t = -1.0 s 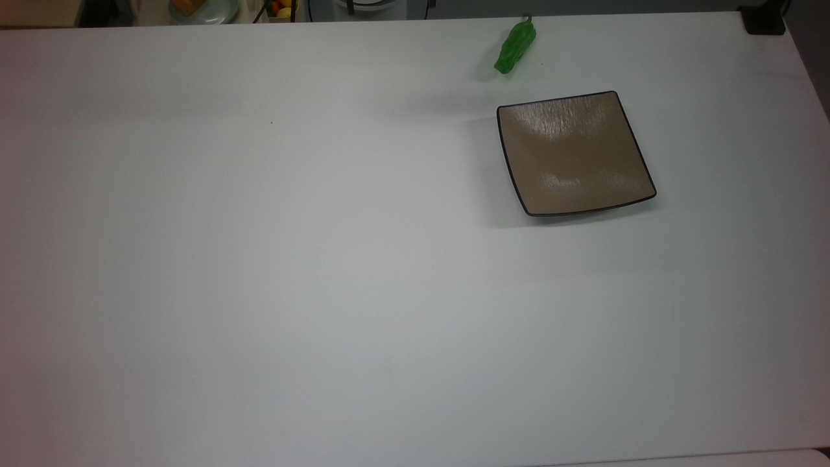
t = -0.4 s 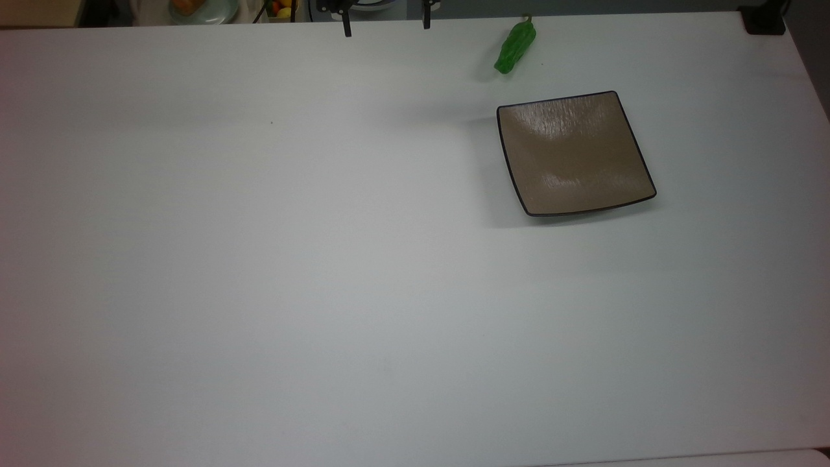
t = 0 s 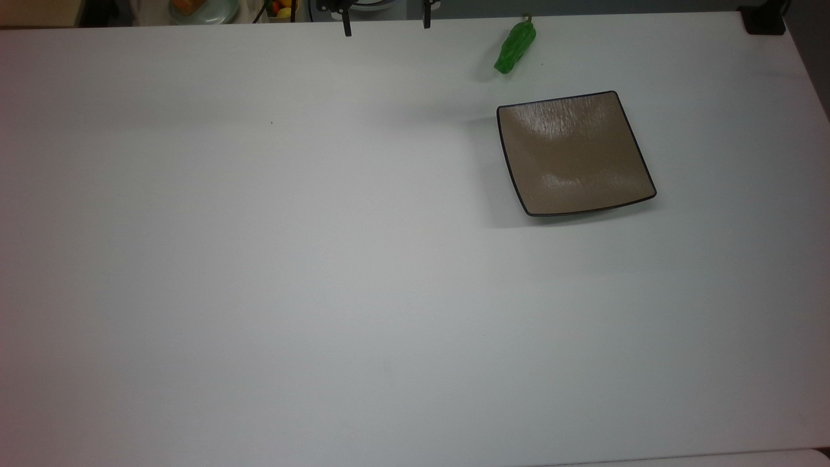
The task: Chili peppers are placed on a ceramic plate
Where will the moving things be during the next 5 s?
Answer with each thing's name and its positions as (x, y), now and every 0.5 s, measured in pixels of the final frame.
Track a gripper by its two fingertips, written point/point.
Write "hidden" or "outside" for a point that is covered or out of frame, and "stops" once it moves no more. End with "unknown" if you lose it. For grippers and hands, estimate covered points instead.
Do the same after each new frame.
green chili pepper: (515, 47) (515, 47) (515, 47) (515, 47) (515, 47) (515, 47) (515, 47) (517, 50) (521, 53) (532, 54) (553, 70)
gripper: (356, 31)/(426, 22) (393, 16)/(461, 3) outside outside outside (508, 39)/(552, 27) (501, 55)/(545, 43) (498, 62)/(535, 52) (509, 63)/(525, 58) (523, 46)/(542, 42) (544, 59)/(566, 54)

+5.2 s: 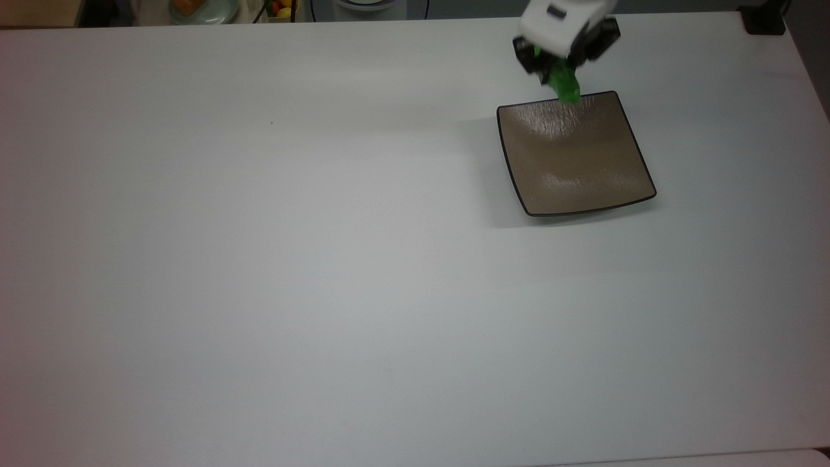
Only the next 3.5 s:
green chili pepper: (559, 75) (564, 133) (576, 162) stops
gripper: (547, 80)/(569, 75) (557, 135)/(579, 130) (569, 165)/(590, 161) (573, 171)/(600, 166) (556, 172)/(611, 162) (560, 165)/(617, 154) (471, 49)/(539, 49) outside

